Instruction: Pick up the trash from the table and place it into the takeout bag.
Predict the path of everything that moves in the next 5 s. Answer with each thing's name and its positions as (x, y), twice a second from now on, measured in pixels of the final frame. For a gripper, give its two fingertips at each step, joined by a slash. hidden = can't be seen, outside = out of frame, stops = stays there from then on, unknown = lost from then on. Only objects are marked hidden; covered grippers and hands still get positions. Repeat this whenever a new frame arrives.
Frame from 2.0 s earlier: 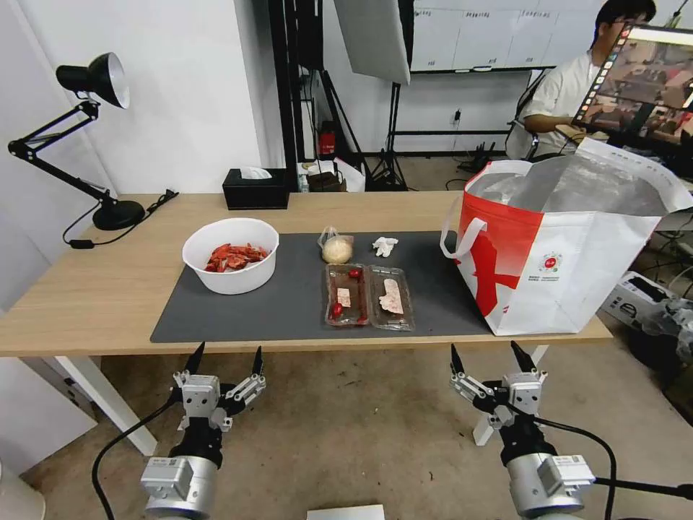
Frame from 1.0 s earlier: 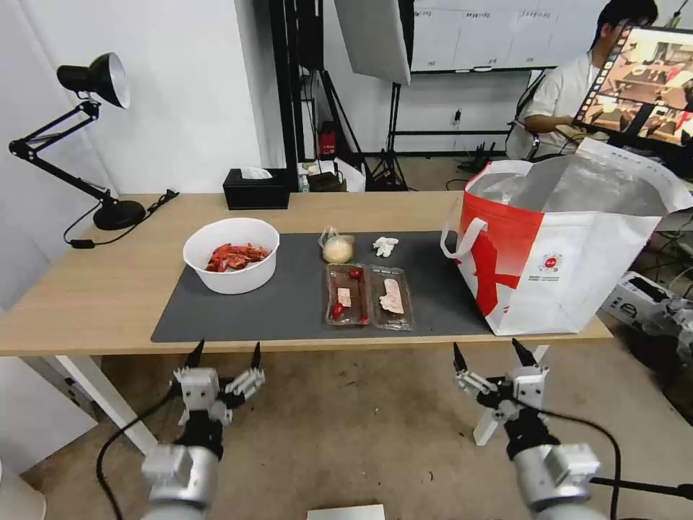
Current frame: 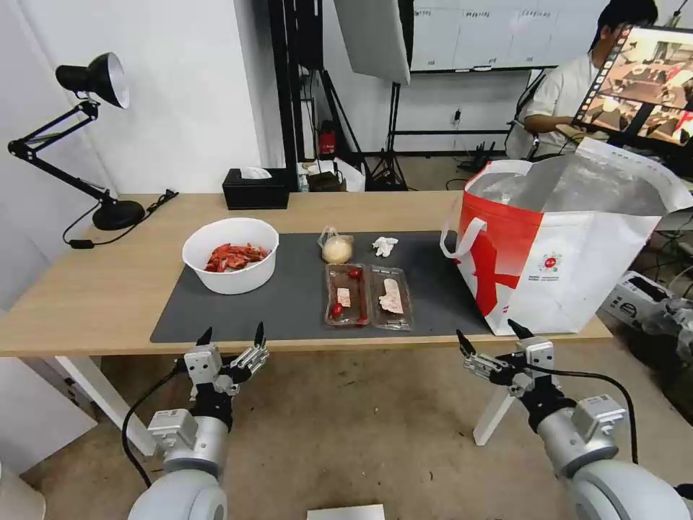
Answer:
clear plastic clamshell box: (368, 297) (368, 297) (368, 297) (368, 297) (368, 297) (368, 297) (368, 295) (366, 291) (361, 289) (355, 291) (349, 292)
robot's left gripper: (209, 331)/(262, 324) (207, 331)/(260, 323) (205, 329)/(259, 323) (203, 330)/(257, 324) (202, 331)/(255, 325) (204, 333)/(256, 327) (203, 333)/(255, 327) (202, 335)/(254, 329) (200, 336)/(252, 329) (193, 341)/(246, 333) (192, 339)/(246, 330)
robot's right gripper: (510, 324)/(458, 334) (497, 324)/(447, 333) (432, 331)/(408, 304) (402, 336)/(392, 296) (397, 334)/(388, 294) (388, 334)/(381, 293) (390, 331)/(383, 291) (404, 311)/(396, 272) (388, 293)/(374, 259) (341, 308)/(324, 275) (357, 285)/(338, 254)

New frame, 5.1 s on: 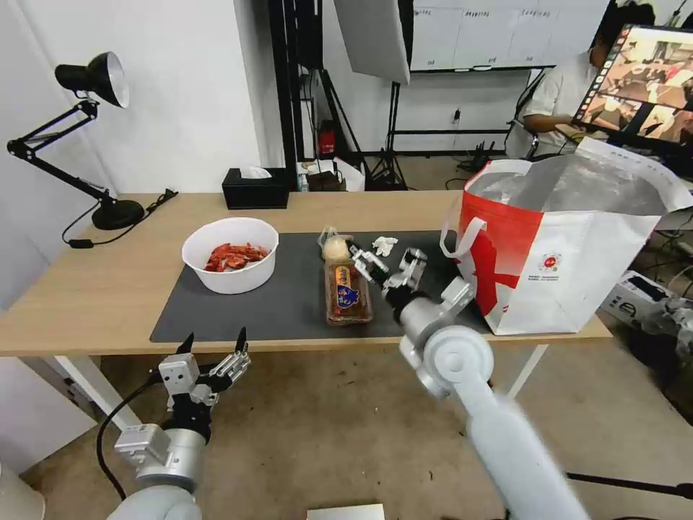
robot's left gripper: (192, 338)/(245, 330) (194, 335)/(247, 326) (199, 337)/(249, 327) (229, 332)/(270, 319) (276, 323)/(298, 299) (289, 307)/(306, 282) (307, 307)/(327, 283) (318, 310)/(339, 287) (312, 314)/(336, 294) (329, 313)/(355, 294) (336, 310)/(357, 295)
robot's right gripper: (373, 264)/(347, 243) (353, 236)/(332, 253) (341, 263)/(337, 266) (340, 264)/(340, 264) (345, 267)/(345, 267) (345, 265)/(345, 265) (345, 263)/(345, 263) (349, 264)/(349, 264) stops

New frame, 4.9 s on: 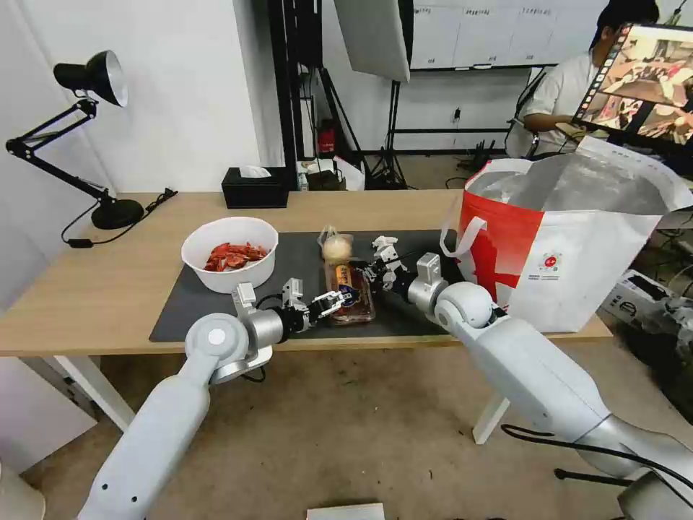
clear plastic clamshell box: (350, 292) (353, 291) (340, 254) (326, 217) (313, 180) (404, 131) (514, 117) (560, 138) hidden hidden hidden
robot's left gripper: (335, 311)/(358, 294) (340, 309)/(350, 301) (345, 308)/(345, 308) (328, 281)/(328, 281) (301, 207)/(302, 207) (394, 147)/(394, 147) (510, 122)/(510, 122) (527, 176)/(527, 176) (522, 168)/(541, 170) (440, 175)/(484, 176) (353, 205)/(398, 214)
robot's right gripper: (351, 264)/(351, 264) (352, 263)/(352, 264) (356, 259)/(356, 259) (388, 229)/(388, 229) (433, 271)/(412, 280) (469, 328)/(421, 342) (446, 346)/(399, 360) (449, 344)/(402, 358) (447, 345)/(400, 359) (450, 338)/(403, 352) (463, 322)/(412, 333)

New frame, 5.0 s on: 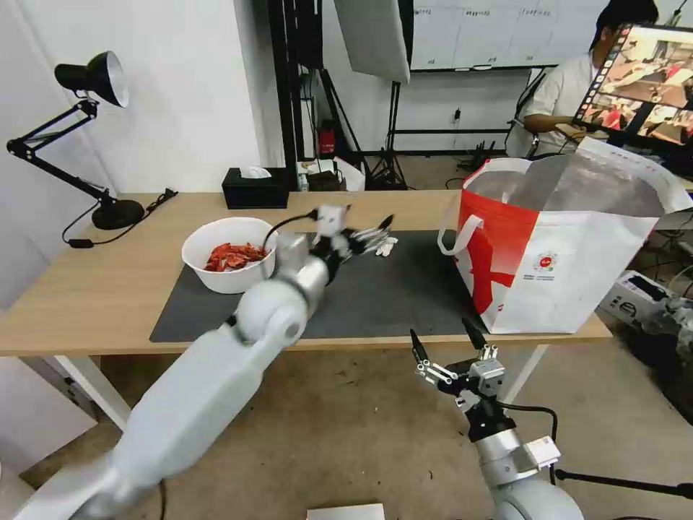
robot's left gripper: (353, 205)/(398, 214) (273, 263)/(318, 273) (200, 316)/(250, 318) (204, 345)/(254, 348) (209, 353)/(259, 356) (205, 348)/(256, 351) (203, 344)/(255, 347) (207, 344)/(258, 348) (207, 342)/(258, 346) stops
robot's right gripper: (463, 322)/(412, 333) (480, 318)/(428, 329) (484, 328)/(432, 338) (482, 345)/(432, 354) (473, 345)/(424, 356) (439, 310)/(393, 327) (390, 274)/(348, 287) (399, 237)/(358, 243) (406, 231)/(367, 235) (405, 235)/(367, 238) (401, 233)/(364, 236)

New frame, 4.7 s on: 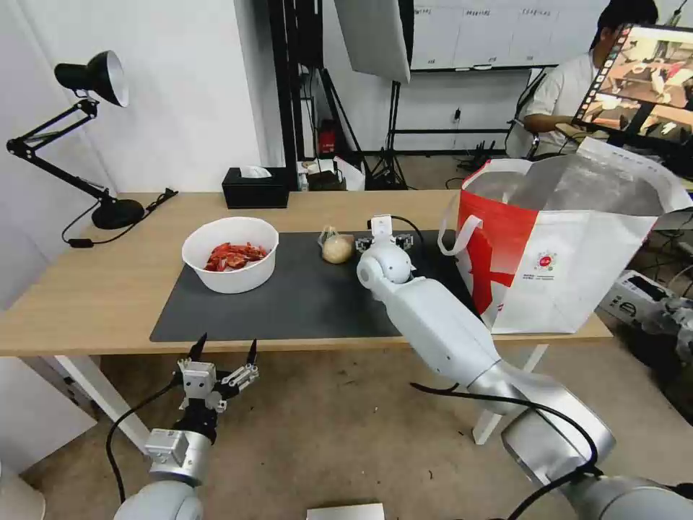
robot's right gripper: (405, 235)/(367, 238) (402, 233)/(365, 236) (404, 236)/(368, 239) (400, 238)/(369, 240) (390, 243)/(380, 243) (383, 227)/(383, 227) (382, 204)/(382, 204) (421, 150)/(421, 150) (529, 119)/(529, 119) (539, 149)/(518, 152) (545, 159)/(491, 164)

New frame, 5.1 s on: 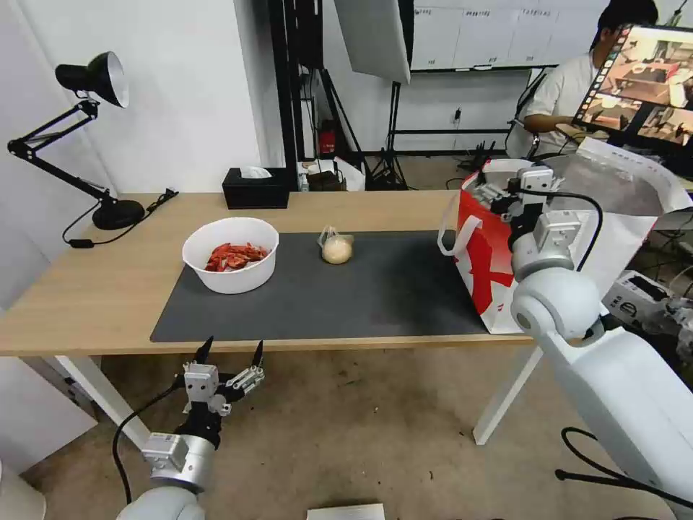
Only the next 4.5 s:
robot's right gripper: (539, 162)/(481, 167) (467, 201)/(418, 214) (462, 297)/(418, 310) (464, 343)/(421, 355) (463, 339)/(419, 351) (460, 327)/(416, 339) (439, 310)/(397, 324) (390, 263)/(350, 280) (365, 224)/(327, 235) (359, 227)/(324, 236)

